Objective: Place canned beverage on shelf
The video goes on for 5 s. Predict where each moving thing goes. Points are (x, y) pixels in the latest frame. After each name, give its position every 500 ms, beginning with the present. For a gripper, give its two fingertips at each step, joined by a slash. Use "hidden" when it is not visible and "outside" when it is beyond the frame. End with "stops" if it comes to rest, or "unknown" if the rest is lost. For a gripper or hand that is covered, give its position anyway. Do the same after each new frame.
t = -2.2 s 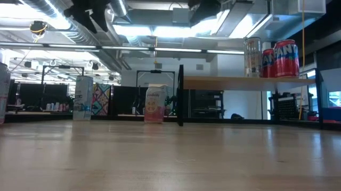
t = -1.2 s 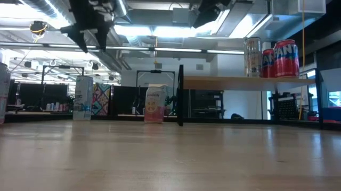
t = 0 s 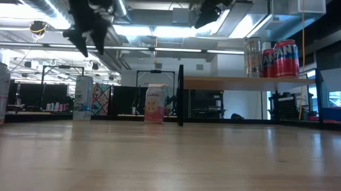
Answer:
Celsius Tropical Vibe can: hidden hidden hidden hidden hidden hidden hidden hidden (13, 12) (85, 23) (130, 42)
robot's left gripper: (88, 56)/(102, 53) (98, 31)/(99, 11) outside outside outside outside outside outside outside (100, 1)/outside (137, 31)/(126, 13)
robot's right gripper: (201, 15)/(197, 29) (196, 9)/(194, 27) outside/(193, 17) outside outside outside outside outside outside outside outside/(316, 17)

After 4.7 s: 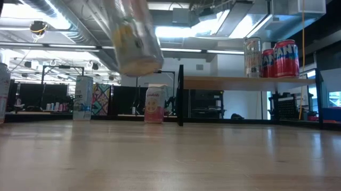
Celsius Tropical Vibe can: (133, 31) (128, 50) (123, 69) (121, 77) (121, 77) (121, 77) (121, 77) (121, 77) (121, 77) (129, 70) (162, 32)
robot's left gripper: (130, 6)/outside (136, 46)/(122, 32) (142, 53)/(124, 37) (141, 42)/(121, 21) outside outside outside outside stops
robot's right gripper: outside outside/(316, 21) outside/(314, 20) outside/(310, 20) outside/(298, 1) outside outside outside/(137, 26) (110, 32)/(131, 58) (113, 42)/(126, 55) outside/(160, 4)

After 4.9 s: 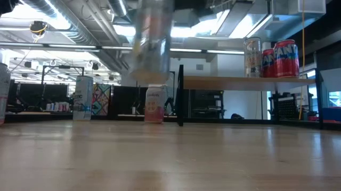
Celsius Tropical Vibe can: (152, 36) (199, 20) (239, 18) (256, 35) (263, 49) (264, 54) stops
robot's left gripper: outside outside outside outside outside outside outside outside outside (100, 0)/outside (130, 36)/(140, 18)
robot's right gripper: outside/(150, 15) outside outside (248, 19)/(256, 22) (254, 36)/(263, 39) (253, 39)/(263, 42) (250, 37)/(266, 42) (245, 7)/(259, 19) outside/(216, 0) outside outside

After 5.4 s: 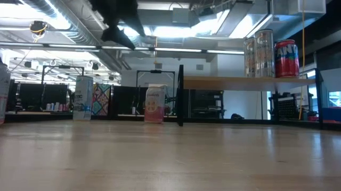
pink and white Spindrift can: (155, 105) (155, 105) (155, 105) (155, 105) (155, 105) (152, 88) (149, 71) (161, 30) (192, 15) (218, 79) (228, 100)
robot's left gripper: (136, 50)/(145, 39) (146, 68)/(154, 59) (143, 67)/(151, 60) (149, 77)/(158, 70) (155, 95)/(161, 90) (156, 97)/(160, 94) (149, 62)/(153, 56) (154, 10)/outside (190, 9)/outside (218, 67)/(229, 58) (226, 87)/(238, 80)
robot's right gripper: outside outside outside/(228, 6) outside/(227, 9) outside/(227, 9) outside/(227, 9) outside/(228, 10) outside/(228, 7) outside/(242, 1) (256, 6)/(246, 28) (273, 38)/(259, 59)

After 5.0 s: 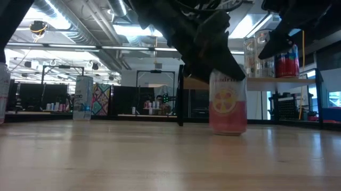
pink and white Spindrift can: (228, 100) (228, 100) (227, 100) (227, 100) (227, 100) (227, 76) (227, 46) (227, 32) (227, 42) (226, 51) (227, 57)
robot's left gripper: (226, 87)/(238, 80) (227, 81)/(243, 70) (211, 41)/(220, 29) (174, 27)/(177, 13) (148, 44)/(154, 25) (148, 43)/(154, 24) (149, 43)/(156, 25) (150, 43)/(156, 25) (150, 43)/(156, 26) (150, 46)/(157, 30) (150, 47)/(158, 32)
robot's right gripper: (273, 38)/(259, 59) (271, 38)/(258, 59) (262, 36)/(252, 57) (246, 47)/(238, 64) (225, 62)/(222, 76) (217, 83)/(217, 90) (220, 62)/(218, 66) (222, 4)/(220, 13) (226, 21)/(227, 26) (222, 39)/(222, 44) (222, 47)/(221, 51)

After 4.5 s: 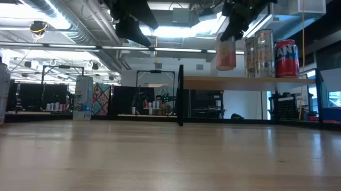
pink and white Spindrift can: (226, 51) (227, 57) (228, 63) (228, 63) stops
robot's left gripper: (150, 46)/(157, 30) (150, 47)/(158, 32) (150, 47)/(158, 32) (150, 47)/(158, 32) (151, 47)/(157, 32) (155, 35)/(161, 19) (144, 16)/outside (72, 23)/(72, 7) (32, 43)/(22, 27) (9, 64)/outside (7, 68)/outside
robot's right gripper: (222, 39)/(222, 44) (222, 47)/(221, 51) (223, 54)/(221, 57) (223, 54)/(222, 58) (225, 50)/(224, 52) (226, 32)/(226, 36) outside/(221, 5) outside outside/(221, 12) (213, 1)/(214, 23) (212, 2)/(214, 23)

